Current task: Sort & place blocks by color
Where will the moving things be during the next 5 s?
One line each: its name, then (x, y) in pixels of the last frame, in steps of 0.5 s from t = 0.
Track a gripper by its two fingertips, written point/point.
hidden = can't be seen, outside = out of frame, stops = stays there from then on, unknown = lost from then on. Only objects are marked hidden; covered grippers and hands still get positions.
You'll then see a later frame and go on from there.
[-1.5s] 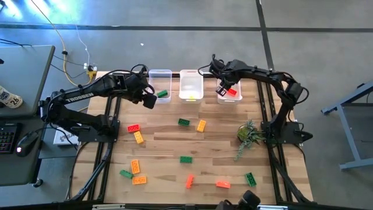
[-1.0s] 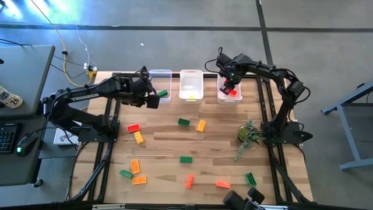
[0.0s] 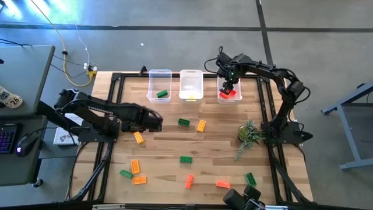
yellow brick: (139, 137) (139, 138) (139, 138) (139, 138) (139, 138) (146, 131) hidden (169, 94) (171, 85) (171, 80) (173, 77)
robot's left gripper: (140, 129)/(149, 129) (133, 138)/(141, 135) (134, 138)/(142, 135) (133, 139)/(140, 136) (136, 138)/(140, 137) (147, 130)/(151, 130) (163, 113)/(167, 113) (170, 98)/(173, 99) (173, 83)/(174, 82) (171, 78)/(173, 78) (175, 75)/(177, 75)
robot's right gripper: (227, 88)/(231, 83) (227, 88)/(231, 82) (227, 88)/(230, 82) (227, 87)/(230, 82) (227, 87)/(232, 82) (216, 86)/(221, 82) (205, 99)/(209, 94) (193, 105)/(196, 100) (179, 96)/(183, 91) (173, 87)/(178, 82) (173, 85)/(178, 81)

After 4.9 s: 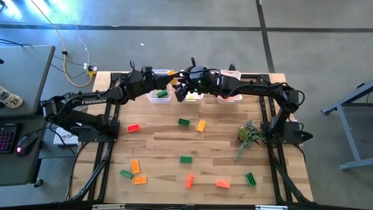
yellow brick: (173, 78) (175, 76) (178, 74) (179, 72) (183, 72) (190, 73) (191, 76) (190, 83) (188, 89) stops
robot's left gripper: (173, 75)/(175, 75) (179, 74)/(181, 75) (180, 74)/(182, 74) (179, 73)/(181, 72) (183, 71)/(185, 71) (184, 71)/(186, 71) (179, 65)/(181, 66) (167, 85)/(168, 88) (156, 103)/(158, 105) (146, 111)/(147, 113) (135, 113)/(137, 116)
robot's right gripper: (173, 86)/(178, 81) (175, 81)/(180, 77) (178, 79)/(181, 76) (180, 77)/(181, 75) (184, 75)/(186, 74) (195, 78)/(197, 77) (193, 85)/(194, 84) (192, 90)/(193, 89) (191, 92)/(195, 88) (186, 94)/(190, 91) (177, 92)/(182, 88)

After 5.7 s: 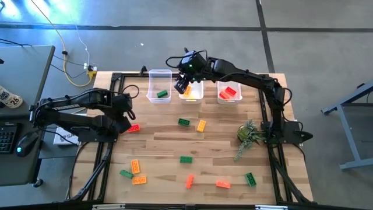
red brick: (133, 128) (133, 128) (133, 128) (133, 128) (133, 128) (133, 128) (134, 129) (136, 130) (146, 126) (158, 119) (169, 113)
robot's left gripper: (123, 118)/(126, 123) (121, 117)/(124, 124) (130, 121)/(133, 128) (132, 123)/(134, 130) (130, 125)/(132, 132) (129, 125)/(131, 133) (130, 127)/(131, 133) (132, 130)/(133, 133) (145, 129)/(145, 132) (159, 121)/(160, 124) (171, 115)/(171, 118)
robot's right gripper: (175, 79)/(179, 74) (178, 77)/(181, 72) (178, 76)/(182, 71) (179, 76)/(182, 71) (179, 77)/(183, 71) (180, 77)/(184, 72) (181, 78)/(185, 73) (181, 80)/(184, 74) (180, 85)/(183, 80) (176, 90)/(178, 85) (173, 95)/(174, 88)

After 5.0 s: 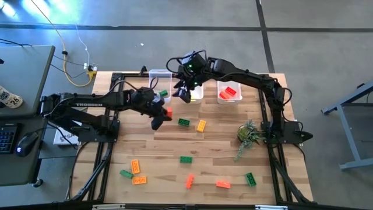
red brick: (169, 113) (173, 106) (175, 100) (176, 97) hidden hidden (221, 93) (227, 93) (228, 94) stops
robot's left gripper: (171, 115)/(171, 118) (175, 106)/(176, 110) (179, 100)/(179, 104) (179, 99)/(180, 103) (176, 94)/(179, 102) (175, 95)/(178, 102) (174, 94)/(177, 101) (173, 95)/(176, 103) (173, 96)/(176, 103) (173, 96)/(176, 103) (168, 100)/(172, 108)
robot's right gripper: (173, 95)/(174, 88) (171, 104)/(170, 94) (172, 104)/(171, 95) (172, 101)/(172, 97) (180, 102)/(180, 99) (204, 97)/(205, 93) (219, 91)/(221, 87) (223, 91)/(226, 88) (224, 92)/(228, 88) (227, 91)/(231, 87) (211, 95)/(215, 91)

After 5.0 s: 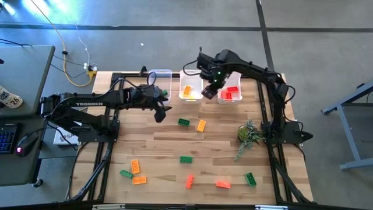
robot's left gripper: (168, 100)/(172, 108) (168, 105)/(171, 112) (168, 114)/(171, 120) (164, 126)/(166, 133) stops
robot's right gripper: (211, 95)/(215, 91) (203, 109)/(204, 103) (204, 119)/(199, 111) (203, 125)/(198, 118) (211, 126)/(206, 119) (207, 128)/(203, 122) (204, 129)/(200, 124) (203, 130)/(199, 124) (203, 129)/(199, 124) (203, 122)/(199, 117) (203, 123)/(199, 118)

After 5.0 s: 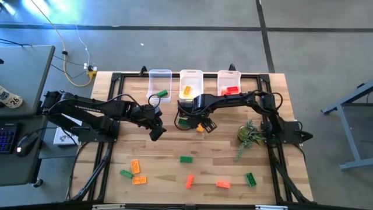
yellow brick: (200, 126) (200, 126) (200, 126) hidden hidden hidden hidden hidden hidden (190, 88) (192, 91)
robot's left gripper: (163, 124)/(166, 130) (163, 124)/(166, 130) (163, 124)/(166, 131) (163, 123)/(166, 130) (163, 123)/(166, 130) (163, 123)/(166, 130) (163, 123)/(165, 130) (159, 121)/(161, 129) (149, 124)/(150, 132) (140, 136)/(139, 144) (130, 151)/(127, 160)
robot's right gripper: (203, 123)/(199, 118) (202, 129)/(197, 124) (204, 130)/(199, 125) (204, 129)/(198, 123) (204, 130)/(200, 124) (204, 130)/(203, 126) (201, 120)/(201, 116) (190, 98)/(191, 94) (187, 83)/(190, 80) (188, 89)/(191, 86) (187, 90)/(191, 85)

